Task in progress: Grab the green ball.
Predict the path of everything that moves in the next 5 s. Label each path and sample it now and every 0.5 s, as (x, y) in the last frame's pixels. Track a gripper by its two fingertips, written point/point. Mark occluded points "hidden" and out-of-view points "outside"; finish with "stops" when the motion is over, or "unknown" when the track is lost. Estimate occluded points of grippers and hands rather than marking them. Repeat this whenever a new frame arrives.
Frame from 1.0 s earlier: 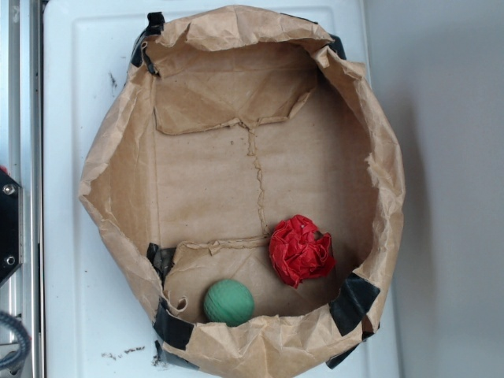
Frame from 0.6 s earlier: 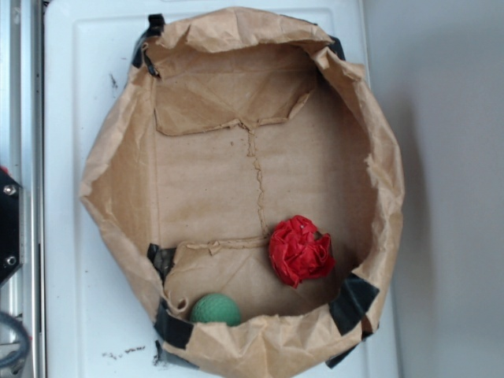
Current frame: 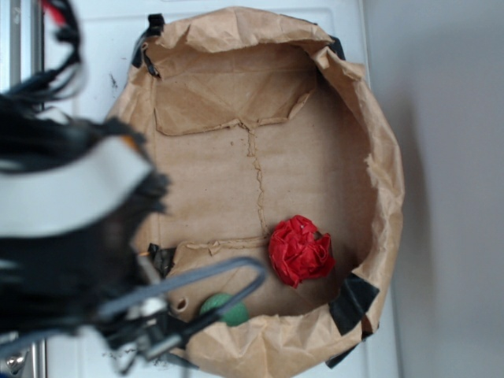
green ball: (224, 318) (222, 319) (222, 319) (222, 319) (222, 319) (222, 319) (222, 319) (222, 319) (218, 317) (218, 313) (217, 306)
black robot gripper: (110, 228)/(132, 298) (122, 232)/(147, 300) (222, 201)/(246, 266) (229, 221)/(261, 278) (225, 234)/(259, 288) (218, 245)/(251, 298) (214, 256)/(246, 307) (212, 267)/(246, 314) (204, 292)/(237, 334) (207, 296)/(227, 327) (207, 292)/(227, 319)

